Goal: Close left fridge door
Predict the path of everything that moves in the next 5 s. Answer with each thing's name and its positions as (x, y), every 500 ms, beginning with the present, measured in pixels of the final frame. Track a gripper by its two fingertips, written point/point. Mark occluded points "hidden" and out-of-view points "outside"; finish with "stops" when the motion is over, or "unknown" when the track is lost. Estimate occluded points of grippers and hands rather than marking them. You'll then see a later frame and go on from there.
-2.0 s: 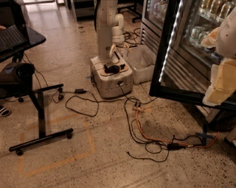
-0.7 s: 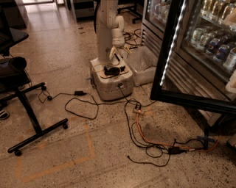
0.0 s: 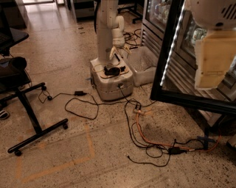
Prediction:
right gripper: (203, 88)/(201, 80) (203, 88)/(201, 80) (194, 68)/(192, 62) (180, 46)/(179, 41) (167, 40)/(167, 36) (154, 34)/(155, 30) (136, 29)/(138, 26) (125, 31)/(125, 27) (120, 34)/(119, 29) (125, 33)/(123, 28) (125, 28)/(125, 24)

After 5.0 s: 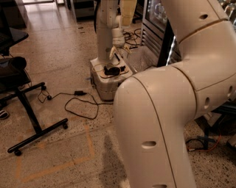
right gripper: (125, 28)/(125, 24) (124, 28)/(123, 24) (122, 32)/(121, 28) (121, 39)/(119, 33) (119, 44)/(119, 37) (123, 41)/(122, 35) (127, 37)/(125, 32) (122, 39)/(121, 32) (122, 34)/(122, 26) (121, 33)/(119, 18) (125, 31)/(119, 15)

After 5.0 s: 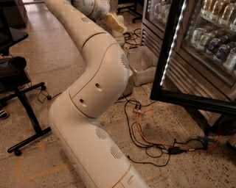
right gripper: (125, 31)/(119, 15) (126, 31)/(120, 16) (130, 34)/(123, 14) (136, 38)/(128, 12) (141, 41)/(133, 10) (146, 36)/(135, 4) (147, 36)/(138, 5) (148, 31)/(139, 1) (149, 29)/(140, 0) (150, 29)/(141, 0) (150, 26)/(141, 0)

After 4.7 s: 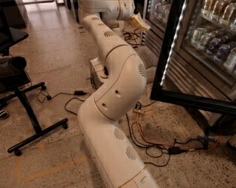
glass fridge door with black frame: (201, 55) (201, 55) (201, 55) (201, 55) (201, 55) (201, 55) (201, 55) (201, 55) (203, 57) (205, 60) (205, 60)
black rolling laptop stand: (11, 83) (11, 83) (11, 83) (11, 83) (11, 83) (11, 83) (11, 83) (11, 83) (10, 85) (8, 87) (8, 87)
right gripper: (150, 29)/(141, 0) (150, 24)/(140, 0) (151, 23)/(141, 0) (156, 23)/(145, 0) (162, 23)/(150, 0) (167, 19)/(156, 0) (169, 8)/(162, 0) (164, 3)/(163, 0) (165, 3)/(164, 0) (165, 3)/(164, 1) (165, 7)/(164, 4)

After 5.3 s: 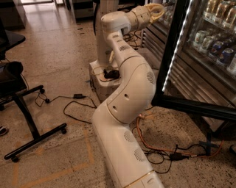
glass fridge door with black frame: (205, 60) (205, 60) (205, 60) (206, 61) (206, 62) (205, 59) (204, 58) (206, 59) (209, 62) (206, 57) (223, 70)
black rolling laptop stand: (8, 87) (8, 87) (9, 87) (9, 86) (10, 85) (14, 78) (15, 76) (15, 76) (15, 76) (19, 70) (54, 59)
right gripper: (164, 10)/(163, 7) (167, 12)/(166, 9) (173, 16)/(172, 13) (180, 21)/(179, 18) (187, 26)/(186, 23) (187, 26)/(186, 23) (187, 26)/(186, 23) (193, 33)/(193, 29) (197, 43)/(197, 39) stops
left gripper: (110, 62)/(131, 57) (110, 62)/(131, 57) (110, 62)/(131, 56) (110, 61)/(131, 55) (110, 60)/(131, 54) (110, 54)/(130, 49) (111, 53)/(130, 48) (111, 53)/(130, 48) (111, 53)/(130, 48) (111, 48)/(130, 44) (139, 47)/(157, 44)

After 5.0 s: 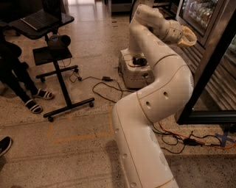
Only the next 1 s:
glass fridge door with black frame: (223, 70) (213, 69) (225, 103)
black rolling laptop stand: (54, 59) (14, 71) (3, 79)
left gripper: (139, 47)/(157, 44) (103, 47)/(122, 42) (86, 48)/(105, 43)

